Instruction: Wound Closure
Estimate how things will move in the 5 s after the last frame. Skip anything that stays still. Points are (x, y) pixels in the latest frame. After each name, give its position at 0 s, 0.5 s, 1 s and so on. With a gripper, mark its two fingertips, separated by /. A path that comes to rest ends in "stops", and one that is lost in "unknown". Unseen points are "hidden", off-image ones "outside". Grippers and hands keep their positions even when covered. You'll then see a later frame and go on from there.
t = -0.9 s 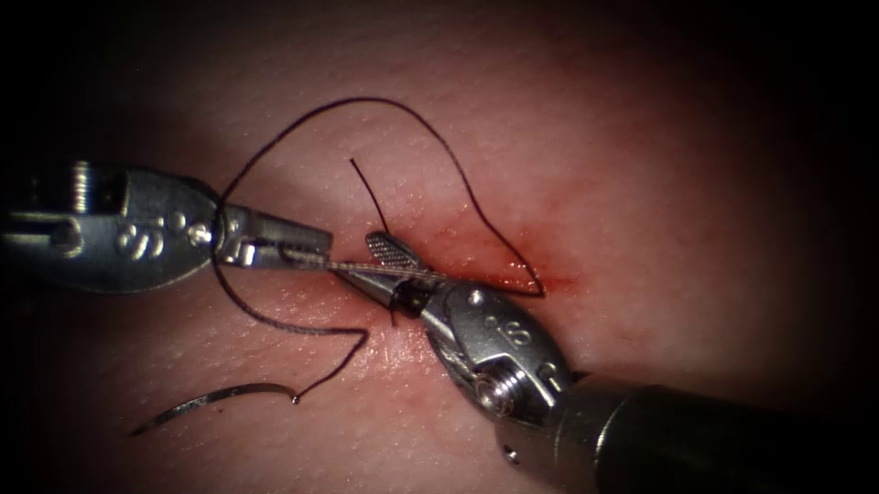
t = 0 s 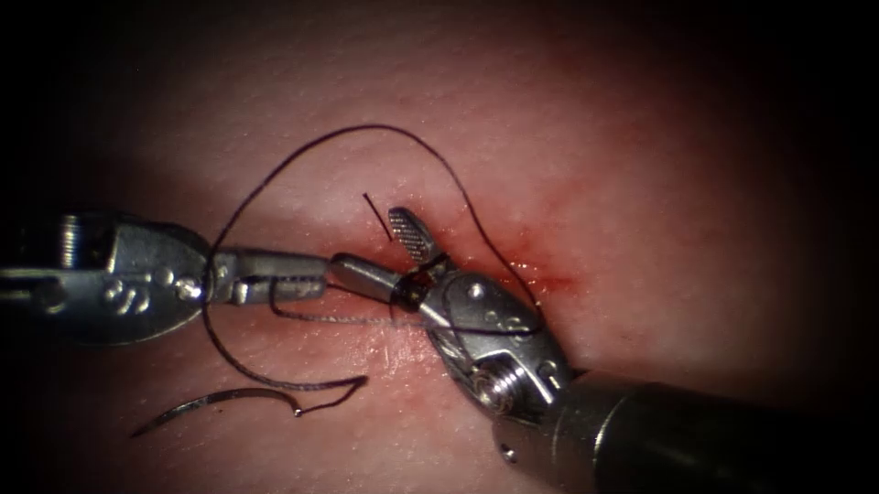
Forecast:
black suture thread: (367, 270) (372, 275) (377, 279) (377, 281) (373, 281) (374, 274) (379, 261) (385, 246) (383, 198) (412, 194) (427, 180)
curved suture needle: (214, 401) (217, 399) (220, 397) (221, 397) (221, 397) (223, 395) (225, 391) (229, 386) stops
left gripper: (327, 268)/(324, 288) (337, 269)/(334, 289) (346, 271)/(345, 289) (349, 272)/(348, 290) (348, 272)/(347, 291) (348, 257)/(346, 275) (349, 231)/(347, 250) (352, 196)/(349, 213) (339, 111)/(336, 129) (380, 94)/(377, 109) (409, 53)/(406, 68)
right gripper: (334, 262)/(394, 211) (337, 254)/(399, 207) (339, 245)/(403, 203) (348, 234)/(397, 204) (361, 222)/(383, 207) (371, 227)/(381, 219) (378, 243)/(388, 235) (384, 259)/(395, 250) (383, 282)/(394, 274) (386, 286)/(398, 279) (392, 306)/(406, 299)

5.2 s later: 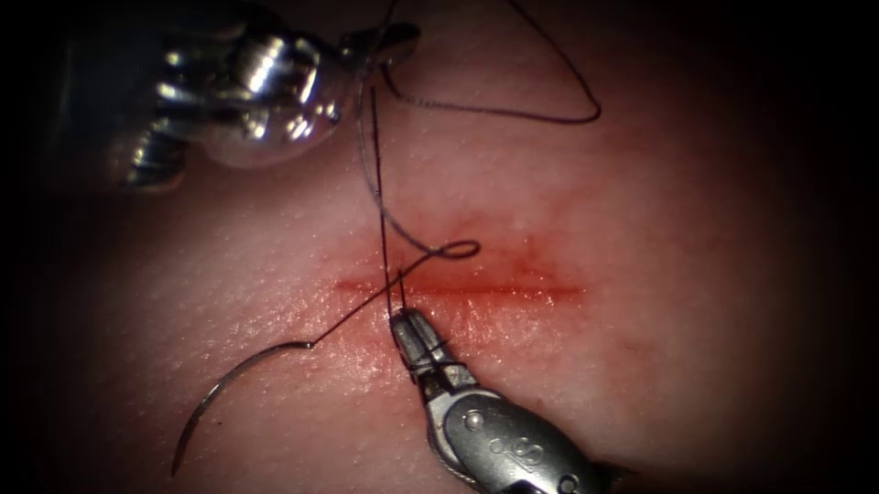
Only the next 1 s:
black suture thread: (430, 172) (374, 206) (369, 199)
curved suture needle: (227, 381) (229, 376) (236, 359)
right gripper: (396, 318)/(411, 310) (380, 388)/(397, 380) (377, 395)/(392, 386)

